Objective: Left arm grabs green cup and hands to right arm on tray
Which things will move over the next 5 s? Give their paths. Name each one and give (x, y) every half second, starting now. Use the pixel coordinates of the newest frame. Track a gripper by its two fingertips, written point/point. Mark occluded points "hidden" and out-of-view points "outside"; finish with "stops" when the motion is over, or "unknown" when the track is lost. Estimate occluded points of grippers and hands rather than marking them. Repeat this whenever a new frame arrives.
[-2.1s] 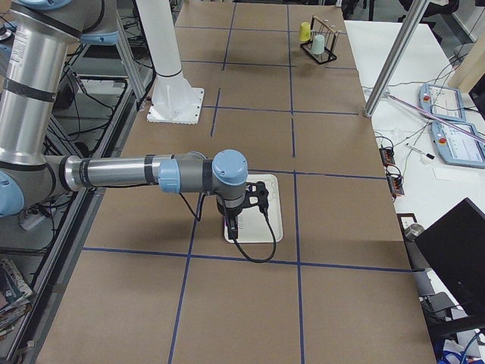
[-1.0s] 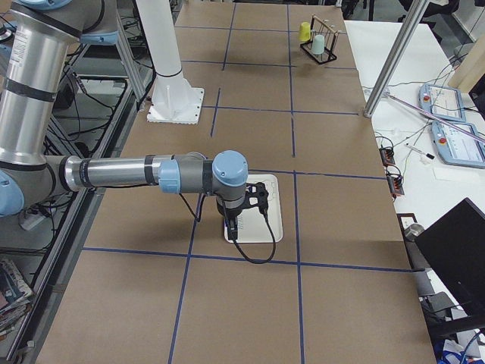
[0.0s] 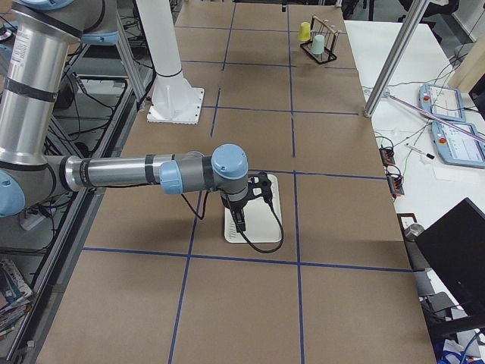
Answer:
pale green cup: (318, 45) (318, 45) (318, 45) (318, 45) (318, 45) (318, 45) (319, 34) (318, 26) (302, 43) (285, 54) (268, 58)
robot's left gripper: (282, 8)/(282, 14) (302, 21)/(305, 28) (314, 30)/(316, 39) (318, 35)/(321, 45) (316, 40)/(318, 50) (316, 43)/(318, 50) (320, 30)/(323, 36) (318, 19)/(320, 24) (302, 40)/(306, 44) (281, 64)/(285, 63) (266, 65)/(270, 59)
robot's right gripper: (235, 203)/(240, 227) (234, 197)/(240, 222) (234, 197)/(240, 221) (234, 197)/(239, 221) (234, 197)/(239, 221) (233, 196)/(239, 221) (233, 196)/(239, 220) (236, 190)/(241, 214) (250, 157)/(253, 177) (254, 100)/(253, 120) (245, 58)/(243, 80)

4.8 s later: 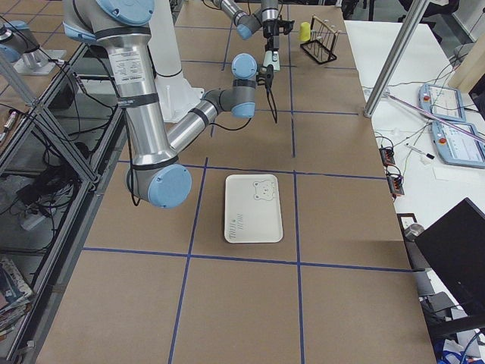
pale green cup: (272, 61) (259, 51) (249, 44) (245, 42) (242, 40) stops
robot's left gripper: (269, 66)/(273, 62) (258, 59)/(262, 50) (240, 52)/(245, 40) (236, 49)/(241, 36) (235, 50)/(240, 36) (233, 51)/(238, 38) (232, 50)/(238, 37) (233, 50)/(239, 36) (233, 50)/(241, 31) stops
robot's right gripper: (248, 68)/(246, 89) (244, 43)/(241, 66) (240, 32)/(238, 54) (240, 25)/(238, 47) (237, 24)/(235, 45) (237, 22)/(234, 42) (236, 27)/(235, 37) (237, 30)/(236, 35) (237, 32)/(237, 33) (237, 34)/(237, 35) (237, 36)/(237, 37)

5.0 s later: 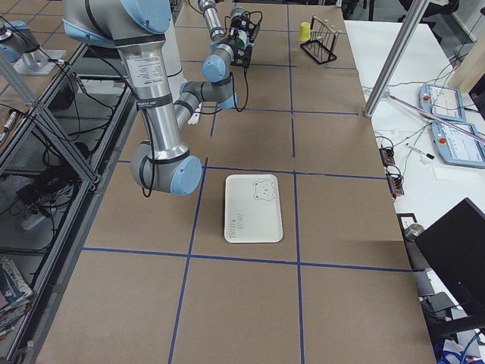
pale green cup: (240, 39) (241, 41) (247, 55) (254, 73) (258, 101) (258, 142) (258, 178) (258, 187) (257, 195) (256, 202) (256, 202)
robot's left gripper: (234, 49)/(242, 30) (236, 49)/(244, 30) (239, 50)/(246, 32) (250, 49)/(258, 32) (273, 51)/(280, 39) (286, 48)/(292, 43) (285, 43)/(290, 43) stops
robot's right gripper: (237, 36)/(237, 37) (237, 39)/(237, 40) (237, 39)/(237, 40) (244, 56)/(244, 57) (259, 99)/(259, 100) (266, 143)/(266, 144) (257, 174)/(257, 174) (250, 184)/(250, 184) (254, 186)/(254, 187) (255, 192)/(255, 192) (257, 180)/(259, 191)

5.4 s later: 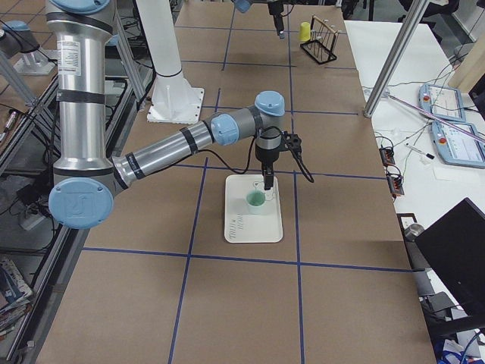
robot's left gripper: (277, 36)/(279, 40) (274, 16)/(271, 23) outside/(266, 3) outside outside outside outside outside stops
robot's right gripper: (264, 171)/(267, 191) (260, 194)/(263, 217) (257, 201)/(259, 225) (256, 200)/(258, 224) (255, 201)/(257, 226) (244, 212)/(244, 238) (243, 214)/(244, 239) (243, 215)/(244, 240) (241, 215)/(242, 241) (236, 214)/(237, 240) (236, 214)/(237, 240)

